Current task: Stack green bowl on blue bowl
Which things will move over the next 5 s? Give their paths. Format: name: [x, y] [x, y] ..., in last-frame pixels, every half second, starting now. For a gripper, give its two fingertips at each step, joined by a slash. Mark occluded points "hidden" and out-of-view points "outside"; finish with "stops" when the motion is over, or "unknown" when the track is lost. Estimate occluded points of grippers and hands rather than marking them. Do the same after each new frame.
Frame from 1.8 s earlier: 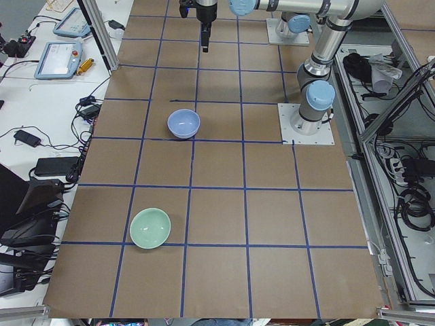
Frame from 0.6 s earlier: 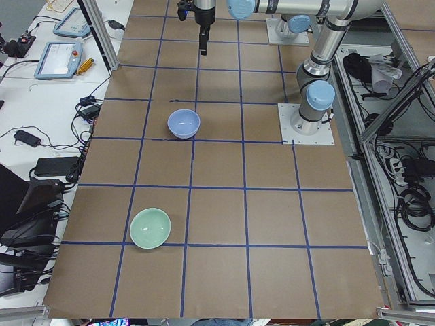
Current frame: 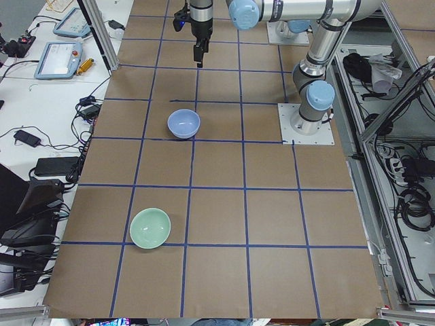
robot's left gripper: [200, 68]/[205, 54] [199, 106]/[210, 90] [192, 155]/[208, 140] [178, 195]/[198, 183] [167, 219]/[189, 209] [164, 227]/[185, 220] [164, 229]/[185, 223] [163, 228]/[184, 224] [162, 230]/[183, 225] [163, 228]/[181, 225] [169, 225]/[172, 225]

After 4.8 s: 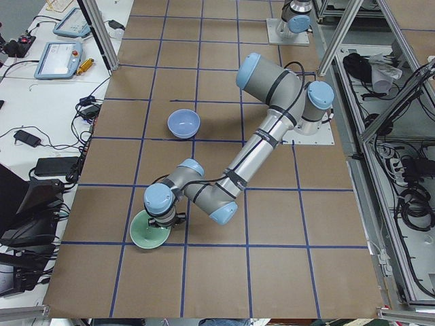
green bowl: [150, 228] [150, 228] [149, 227] [148, 214] [158, 169] [169, 131] [179, 112] [182, 115] [183, 120] stops
robot's left gripper: [167, 226]/[174, 225] [170, 225]/[171, 225] [169, 225]/[170, 224] [168, 214]/[169, 214] [177, 173]/[178, 173] [189, 128]/[190, 128] [196, 114]/[197, 114] [198, 115]/[199, 115] [199, 116]/[201, 116] [189, 110]/[207, 110] [181, 85]/[201, 83]

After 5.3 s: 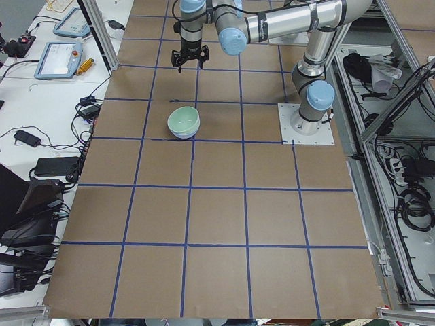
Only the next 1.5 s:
robot's left gripper: [181, 72]/[200, 68] [187, 64]/[203, 55] [199, 62]/[207, 48] [209, 52]/[212, 38]

